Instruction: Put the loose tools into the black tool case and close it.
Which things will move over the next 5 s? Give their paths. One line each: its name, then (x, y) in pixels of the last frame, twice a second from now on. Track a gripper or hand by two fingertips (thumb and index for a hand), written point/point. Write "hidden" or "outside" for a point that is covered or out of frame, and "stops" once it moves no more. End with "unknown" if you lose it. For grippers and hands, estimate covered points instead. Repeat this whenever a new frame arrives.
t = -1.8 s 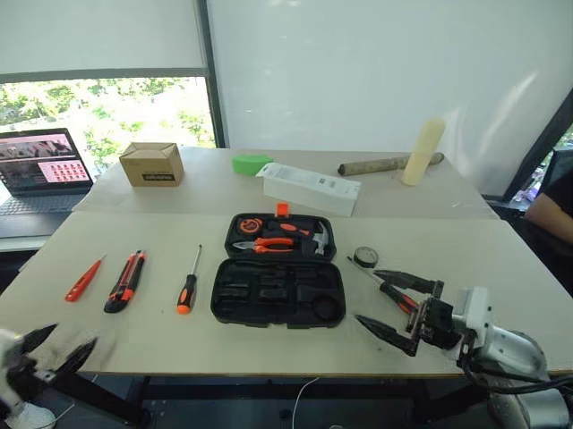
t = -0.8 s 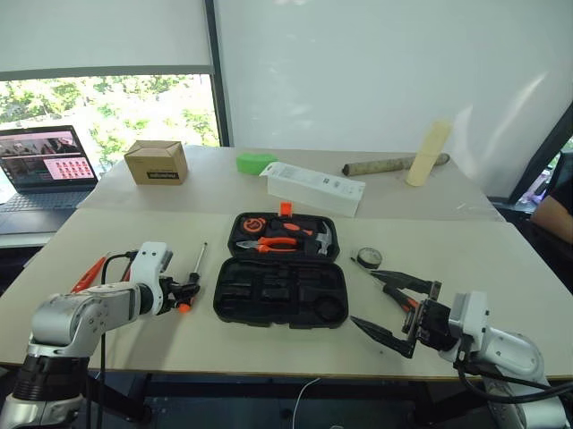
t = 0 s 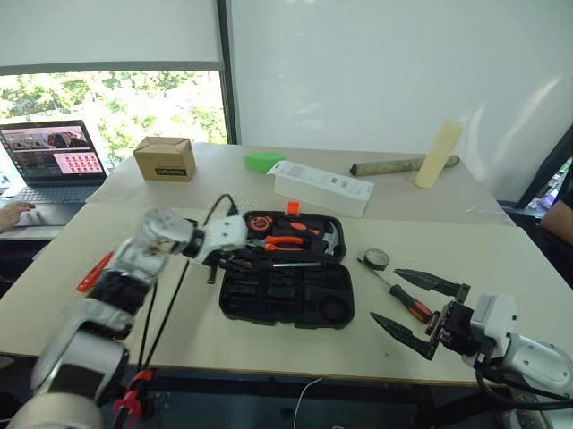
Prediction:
black and orange screwdriver: (401, 297) (401, 297) (401, 297) (401, 297) (401, 297) (401, 297) (403, 291) (406, 286) (365, 277) (314, 277) (303, 280)
left gripper: (258, 258)/(255, 269) (260, 265)/(257, 272) (268, 263)/(265, 270) (258, 261)/(256, 271) (235, 258)/(237, 275) (198, 273)/(204, 302) (209, 276)/(215, 310) (219, 279)/(227, 317) (216, 282)/(225, 319) (212, 285)/(223, 323) (208, 283)/(219, 320)
right gripper: (393, 270)/(370, 312) (391, 277)/(365, 318) (389, 282)/(364, 323) (410, 296)/(383, 333) (446, 315)/(415, 346) (482, 338)/(447, 362) (449, 313)/(428, 331) (417, 289)/(410, 299) (377, 277)/(373, 287) (326, 273)/(326, 282) (313, 267)/(314, 282)
human hand on the left: (30, 210)/(35, 206) (20, 198)/(26, 193) (18, 196)/(21, 189) outside outside outside outside outside outside outside outside

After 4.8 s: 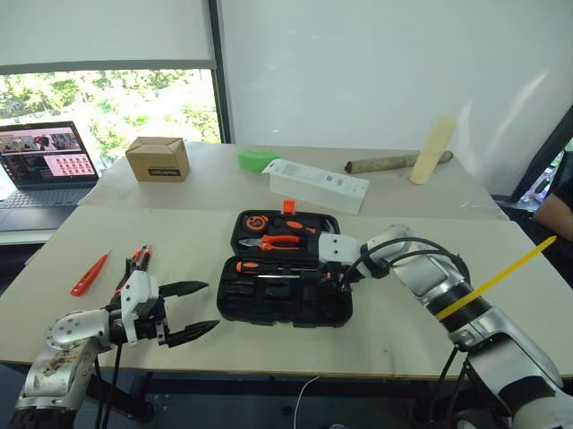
black and orange screwdriver: (304, 277) (302, 283) (299, 283) (291, 283) (300, 284) (300, 284) (300, 284) (300, 284) (304, 284) stops
orange voltage tester pen: (91, 276) (91, 276) (91, 276) (91, 276) (91, 276) (91, 276) (86, 275) (94, 273) (248, 269) (259, 282) (259, 283)
black tool case: (286, 272) (281, 274) (279, 274) (272, 273) (279, 274) (279, 274) (279, 274) (279, 274) (283, 273) stops
left gripper: (209, 284)/(220, 321) (206, 282)/(218, 319) (203, 283)/(216, 319) (192, 290)/(206, 324) (38, 324)/(81, 332) (42, 277)/(81, 274) (95, 272)/(109, 272) (98, 273)/(99, 276) (237, 263)/(235, 273) (252, 281)/(249, 287) (252, 281)/(250, 288)
right gripper: (315, 273)/(316, 282) (309, 259)/(311, 283) (296, 278)/(298, 284) (286, 277)/(286, 282) (332, 266)/(319, 307) (353, 248)/(335, 289) (341, 244)/(324, 285) (347, 249)/(329, 290) (363, 256)/(346, 298) (366, 266)/(347, 308) (368, 268)/(348, 309)

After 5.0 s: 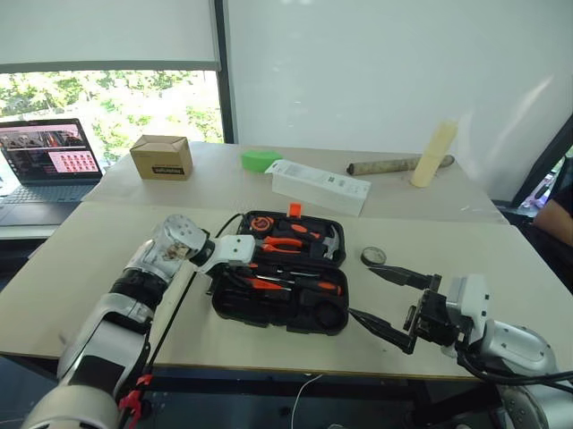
orange and black utility knife: hidden (133, 278) hidden hidden (133, 278) (133, 277) (136, 274) (182, 244) (264, 301) (265, 301) (266, 306)
left gripper: (252, 281)/(250, 288) (252, 275)/(249, 284) (243, 273)/(243, 279) (177, 282)/(192, 293) (111, 292)/(141, 307) (77, 304)/(111, 313) (118, 284)/(136, 289) (177, 243)/(191, 252) (253, 297)/(251, 314) (253, 297)/(252, 313) (268, 304)/(264, 313)
right gripper: (368, 268)/(348, 309) (365, 265)/(346, 305) (362, 266)/(342, 306) (362, 266)/(342, 306) (361, 266)/(341, 306) (358, 266)/(339, 308) (352, 269)/(335, 312) (356, 270)/(339, 315) (365, 273)/(346, 316) stops

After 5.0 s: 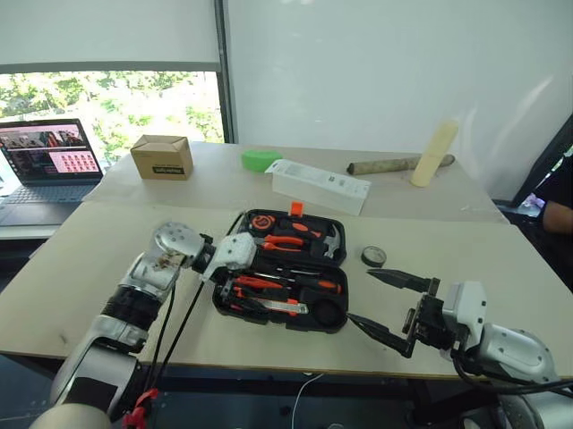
black tape roll: (372, 258) (372, 258) (372, 258) (372, 258) (372, 258) (372, 258) (372, 258) (372, 258) (372, 258) (374, 255) (333, 278)
left gripper: (268, 304)/(264, 313) (264, 293)/(262, 302) (269, 293)/(266, 300) (275, 294)/(272, 299) (268, 293)/(265, 299) (268, 294)/(265, 299) (257, 287)/(257, 299) (236, 273)/(241, 296) (215, 260)/(226, 294) (226, 258)/(238, 293) (243, 262)/(249, 303)
right gripper: (366, 271)/(346, 314) (365, 269)/(345, 310) (365, 270)/(345, 311) (365, 271)/(345, 311) (365, 272)/(345, 313) (366, 273)/(345, 314) (369, 265)/(349, 301) (371, 250)/(352, 280) (373, 236)/(355, 258) (370, 243)/(363, 258) (332, 273)/(326, 288)

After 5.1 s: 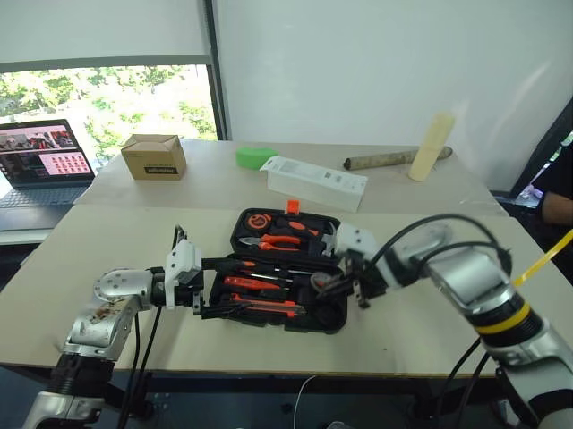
black and orange screwdriver: (269, 269) (269, 269) (269, 269) (269, 269) (268, 273) (267, 274) (266, 279) (264, 285) stops
black and orange screwdriver: (305, 283) (305, 283) (305, 283) (305, 283) (307, 284) (305, 284) (306, 289) (305, 296) stops
orange voltage tester pen: (255, 282) (255, 282) (255, 282) (255, 282) (256, 289) (256, 290) (256, 296) (252, 304) stops
orange and black utility knife: (264, 308) (266, 305) (266, 305) (266, 305) (269, 309) (269, 312) (269, 319) (266, 328) stops
black tape roll: (323, 283) (325, 302) (327, 306) (329, 310) (337, 308) (333, 310) (336, 317) (335, 326) (332, 332) (332, 333) (332, 327)
black tool case: (285, 273) (285, 273) (285, 273) (285, 273) (286, 274) (285, 276) (286, 280) (283, 287) (282, 291) (281, 292) (281, 286)
left gripper: (246, 264)/(252, 306) (235, 271)/(241, 303) (226, 277)/(228, 297) (218, 283)/(216, 290) (218, 307)/(218, 315) (205, 283)/(205, 287) (227, 270)/(225, 275) (217, 273)/(218, 280) (209, 262)/(213, 267) (230, 257)/(231, 261) (232, 256)/(232, 261)
right gripper: (323, 281)/(317, 296) (333, 294)/(328, 305) (342, 290)/(339, 297) (351, 286)/(350, 290) (355, 291)/(355, 298) (358, 269)/(356, 272) (343, 268)/(343, 273) (343, 270)/(341, 278) (341, 264)/(336, 271) (334, 257)/(332, 262) (335, 256)/(334, 261)

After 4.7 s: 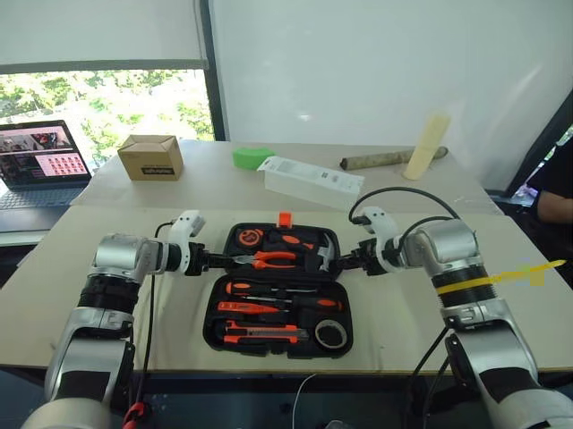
black tape roll: (330, 334) (333, 322) (340, 326) hidden hidden hidden hidden hidden hidden hidden hidden
black tool case: (279, 292) (282, 282) (290, 285) (288, 309) (288, 315) (286, 302) (284, 289) stops
left gripper: (238, 259)/(238, 265) (228, 254)/(228, 259) (223, 259)/(224, 265) (212, 275)/(216, 298) (208, 275)/(214, 308) (221, 271)/(223, 289) (231, 267)/(230, 272) (255, 258)/(256, 263) (271, 257)/(273, 262) stops
right gripper: (335, 259)/(334, 265) (336, 253)/(335, 259) (354, 261)/(351, 267) (376, 269)/(368, 295) (376, 285)/(367, 316) (348, 297)/(342, 313) (329, 302)/(326, 306) (339, 294)/(322, 310) (329, 298)/(303, 321) (320, 305)/(299, 320) (319, 307)/(303, 317)

